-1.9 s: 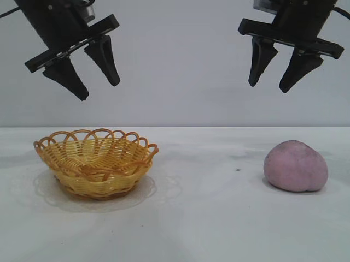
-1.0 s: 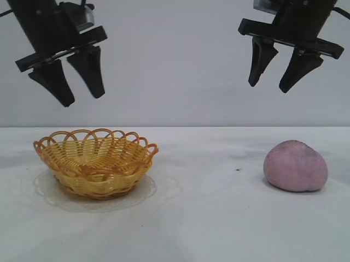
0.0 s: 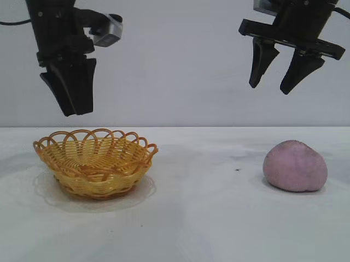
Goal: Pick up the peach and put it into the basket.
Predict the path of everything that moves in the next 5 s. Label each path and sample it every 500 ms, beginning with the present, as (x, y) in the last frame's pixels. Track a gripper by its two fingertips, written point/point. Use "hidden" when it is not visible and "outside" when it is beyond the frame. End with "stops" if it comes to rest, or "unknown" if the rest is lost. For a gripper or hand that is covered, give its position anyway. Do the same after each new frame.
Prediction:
yellow wicker basket: (96, 163) (96, 163) (102, 162) (131, 150) (153, 142) (168, 143) (168, 152) (168, 158) (168, 161) stops
left gripper: (70, 115)/(85, 114) (70, 138)/(83, 141) (77, 146)/(83, 149) (89, 136)/(96, 136) (97, 135)/(105, 132) (102, 142)/(112, 136) (84, 139)/(107, 132) (61, 128)/(101, 121) (28, 122)/(69, 124) (3, 123)/(13, 125) outside

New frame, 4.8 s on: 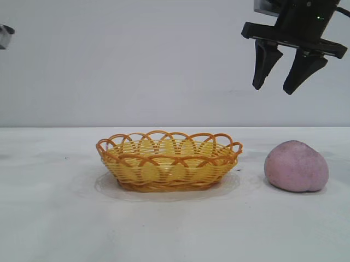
pink peach: (295, 166) (295, 166) (295, 166) (295, 166) (295, 166) (295, 166) (295, 166) (295, 166) (295, 166) (295, 167) (293, 148)
right gripper: (256, 88)/(288, 94) (257, 90)/(289, 95) (258, 91)/(290, 96) (258, 91)/(291, 96) (259, 84)/(292, 89) (263, 80)/(295, 85) (273, 75)/(304, 79) (284, 71)/(312, 75) (291, 98)/(319, 101) (291, 139)/(316, 139) (290, 136)/(308, 133)

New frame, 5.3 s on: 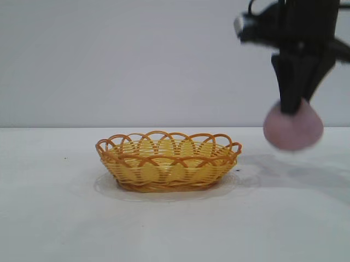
pink peach: (293, 125) (196, 75) (174, 133) (174, 151) stops
right gripper: (290, 114)/(303, 109) (199, 62)/(212, 56) (172, 119)/(187, 115) (159, 128)/(187, 130) (185, 91)/(211, 92) (288, 67)/(313, 66) (343, 46)/(348, 45) outside outside outside outside

